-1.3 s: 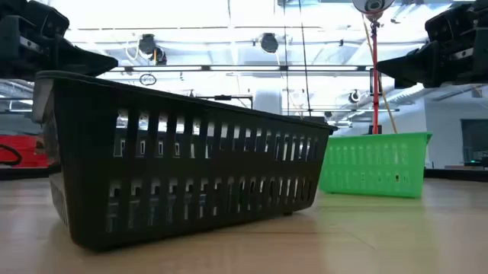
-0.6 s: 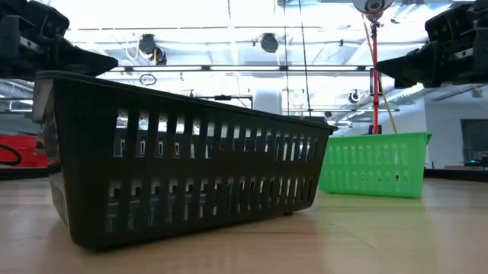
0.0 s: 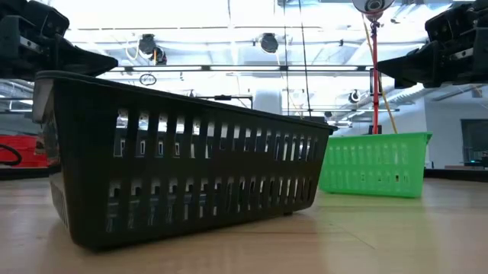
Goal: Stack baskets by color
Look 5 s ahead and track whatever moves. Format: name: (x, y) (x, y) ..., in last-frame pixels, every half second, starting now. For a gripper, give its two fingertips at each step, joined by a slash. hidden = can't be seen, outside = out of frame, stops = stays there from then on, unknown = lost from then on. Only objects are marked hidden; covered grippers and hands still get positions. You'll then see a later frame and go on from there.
robot's right gripper: (382, 69)/(382, 69) (382, 69)/(382, 69) (382, 69)/(382, 69) (382, 69)/(382, 69) (382, 69)/(382, 69) (382, 69)/(382, 69) (381, 68)/(381, 68) (381, 60)/(381, 60) (373, 40)/(373, 40) outside outside

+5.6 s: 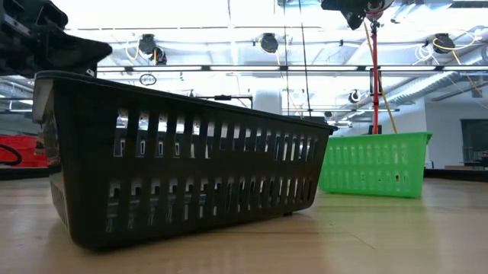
robot's left gripper: (111, 49)/(108, 47) (115, 21)/(115, 21) outside outside (162, 21)/(162, 21) stops
robot's right gripper: (323, 6)/(323, 6) (321, 9)/(321, 9) (324, 33)/(324, 33) (285, 48)/(285, 48) (234, 64)/(234, 64) (223, 110)/(223, 110) (225, 134)/(223, 133) (230, 137)/(228, 137) (231, 145)/(231, 145) (239, 127)/(239, 127) (265, 65)/(265, 65)

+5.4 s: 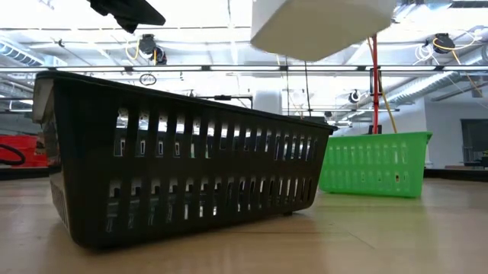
white plastic basket: (320, 21) (359, 7) hidden hidden (475, 48) (473, 70) (473, 78) (476, 91) (482, 90) (482, 94) (482, 94)
white plastic basket: hidden hidden hidden hidden hidden (481, 138) (479, 143) (479, 142) (483, 126) stops
robot's left gripper: (165, 22)/(165, 22) (167, 19)/(167, 19) (167, 19)/(167, 19) (167, 20)/(167, 19) (167, 19)/(167, 19) (168, 19)/(168, 19) (168, 19)/(168, 19) (168, 19)/(168, 19) (168, 19)/(168, 19) (177, 15)/(176, 14) (201, 12)/(200, 10)
robot's right gripper: (309, 26)/(309, 26) outside outside outside outside outside outside outside outside outside outside

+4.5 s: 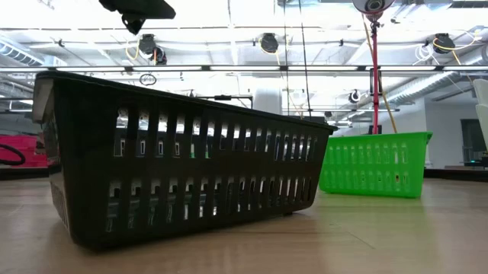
robot's left gripper: (177, 15)/(176, 14) (201, 12)/(200, 10) (207, 18)/(207, 17) (211, 70)/(212, 70) (164, 106)/(171, 106) (165, 108)/(168, 105) (125, 98)/(113, 94) (108, 113)/(81, 115) (89, 148)/(67, 153) (78, 155)/(75, 156) (96, 92)/(94, 92)
robot's right gripper: outside outside (428, 8)/(421, 18) (394, 49)/(392, 46) (374, 62)/(371, 58) (365, 67)/(362, 63) (359, 64)/(355, 61) stops

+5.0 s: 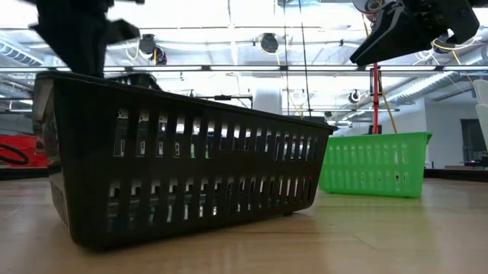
black plastic basket: (102, 105) (69, 61) (42, 25) hidden hidden hidden hidden hidden hidden hidden hidden
robot's left gripper: (96, 92)/(94, 92) outside outside outside outside outside outside outside outside outside (175, 32)/(175, 31)
robot's right gripper: (359, 63)/(354, 61) (358, 63)/(354, 60) (349, 32)/(344, 36) (339, 7)/(333, 13) (339, 8)/(334, 13) (339, 8)/(334, 14) (339, 8)/(334, 14) (342, 18)/(336, 22) (340, 14)/(335, 20) (333, 35)/(326, 42) (330, 63)/(320, 71)

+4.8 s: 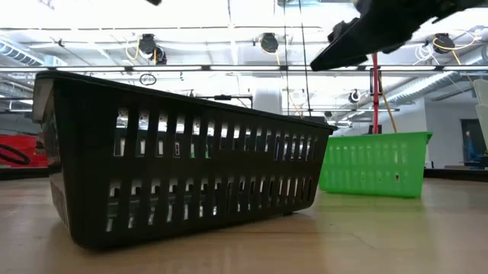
green plastic basket: (371, 164) (371, 164) (371, 164) (371, 164) (364, 163) (362, 127) (359, 91) (356, 70) (353, 49) (355, 49) (357, 71)
robot's left gripper: (162, 6)/(163, 6) (192, 49)/(191, 48) (199, 57)/(199, 57) (199, 57)/(199, 57) (199, 56)/(200, 56) (200, 56)/(200, 55) (201, 55)/(201, 54) (203, 53)/(203, 52) (203, 53)/(203, 52) (205, 51)/(206, 49) (205, 50)/(206, 49)
robot's right gripper: (327, 60)/(318, 68) (346, 80)/(339, 86) (356, 93)/(351, 106) (374, 146)/(367, 147) (372, 148)/(372, 148) (368, 108)/(368, 108) (373, 66)/(373, 66) (370, 54)/(370, 54) (362, 40)/(362, 40) (367, 28)/(367, 28) (367, 55)/(367, 55)

